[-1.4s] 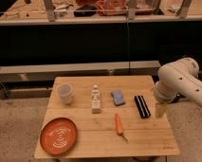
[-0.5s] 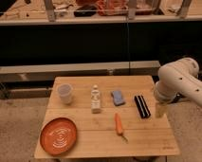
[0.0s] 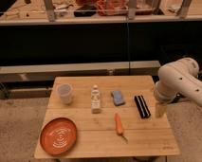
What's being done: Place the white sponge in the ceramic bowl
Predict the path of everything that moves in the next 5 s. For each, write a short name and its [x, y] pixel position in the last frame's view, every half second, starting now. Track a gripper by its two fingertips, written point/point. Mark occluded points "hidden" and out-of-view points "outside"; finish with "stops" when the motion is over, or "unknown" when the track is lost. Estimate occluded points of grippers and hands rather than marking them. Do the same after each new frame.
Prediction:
robot's right gripper: [156, 117]/[150, 94] [152, 113]/[145, 90] [147, 109]/[139, 86] [143, 106]/[135, 84] [140, 104]/[130, 83] [137, 103]/[126, 83] [133, 102]/[120, 83] [130, 101]/[116, 83] [127, 100]/[112, 84] [126, 99]/[111, 85] [126, 99]/[111, 87]

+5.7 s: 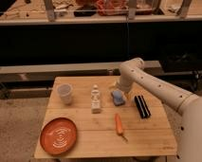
blue-grey sponge: [118, 98] [118, 98] [118, 98] [118, 98] [118, 98] [118, 98] [118, 99] [118, 99] [118, 98] [116, 97] [111, 98]
robot's right gripper: [126, 101]/[109, 91] [125, 102]/[107, 94] [125, 103]/[107, 95] [125, 103]/[108, 96] [125, 104]/[108, 97] [125, 105]/[109, 98] [121, 105]/[112, 101] [118, 103]/[116, 102] [116, 102]/[115, 101] [115, 101]/[113, 100] [110, 101]/[109, 101]

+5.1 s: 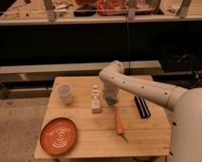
blue-grey sponge: [110, 98] [105, 101] [101, 104] [96, 108] [90, 113] [83, 117] [78, 120] [76, 123] [75, 124] [74, 126] [73, 128]
robot's right gripper: [109, 101]/[107, 101] [103, 103]/[101, 102] [99, 105]/[97, 104] [93, 111]/[91, 111] [88, 115]/[86, 115] [82, 119]/[80, 119] [77, 122]/[76, 122] [75, 125]/[73, 126] [73, 127]/[71, 128] [72, 129]/[70, 130] [71, 131]/[69, 132]

